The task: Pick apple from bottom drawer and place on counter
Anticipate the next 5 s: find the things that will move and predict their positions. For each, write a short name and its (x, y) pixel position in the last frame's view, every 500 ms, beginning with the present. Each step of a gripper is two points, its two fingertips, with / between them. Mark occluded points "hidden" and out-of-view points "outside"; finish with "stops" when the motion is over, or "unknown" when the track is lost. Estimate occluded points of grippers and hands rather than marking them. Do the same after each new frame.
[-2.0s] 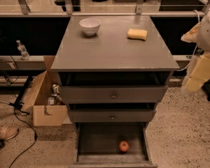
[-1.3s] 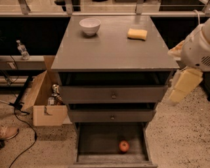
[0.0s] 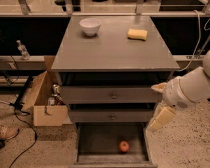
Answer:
robot gripper: (152, 87)/(150, 130) (149, 99)/(148, 138) (146, 105)/(146, 141) (145, 109)/(143, 143) (146, 113)/(145, 147) (147, 119)/(147, 151) (145, 124)/(145, 155) (137, 126)/(139, 155) (131, 127)/(133, 155) (128, 128)/(128, 155) (127, 129)/(127, 155)

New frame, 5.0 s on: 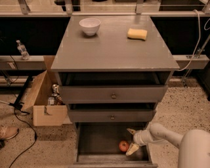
red apple: (124, 146) (124, 146) (124, 146) (124, 146) (124, 146) (125, 145) (128, 145) (138, 142) (142, 141) (148, 140) (155, 137)
robot gripper: (127, 129)/(127, 155) (127, 131)/(126, 156) (126, 132)/(125, 156) (125, 133)/(124, 157) (123, 136)/(123, 154) (123, 139)/(123, 152) (126, 138)/(126, 152) (134, 135)/(137, 150) (138, 134)/(141, 150) (144, 131)/(147, 149) (151, 126)/(156, 147)

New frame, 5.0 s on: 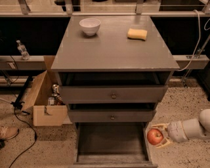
red apple: (155, 137) (159, 134) (171, 125) (180, 117) (185, 108) (189, 99) (190, 86) (189, 85) (188, 80) (183, 66) (177, 52)
robot gripper: (151, 126)/(156, 147) (155, 123)/(160, 144) (166, 115)/(173, 137) (174, 107)/(180, 129) (179, 98)/(184, 119) (182, 88)/(186, 109) (184, 76)/(185, 96) (184, 75)/(184, 94) (184, 70)/(182, 89) (178, 58)/(176, 73) (173, 47)/(169, 57)

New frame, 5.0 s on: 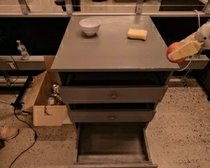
red apple: (177, 52) (173, 51) (161, 47) (151, 45) (145, 45) (140, 45) (136, 44) (133, 44) (131, 45) stops
robot gripper: (173, 47)/(169, 57) (168, 46)/(164, 56) (157, 42)/(153, 52) (147, 40)/(143, 49) (141, 40)/(137, 49) (136, 40)/(133, 48) (132, 39)/(128, 47) (130, 39)/(126, 47) (128, 39)/(124, 47) (127, 39)/(124, 48) (131, 39)/(127, 50)

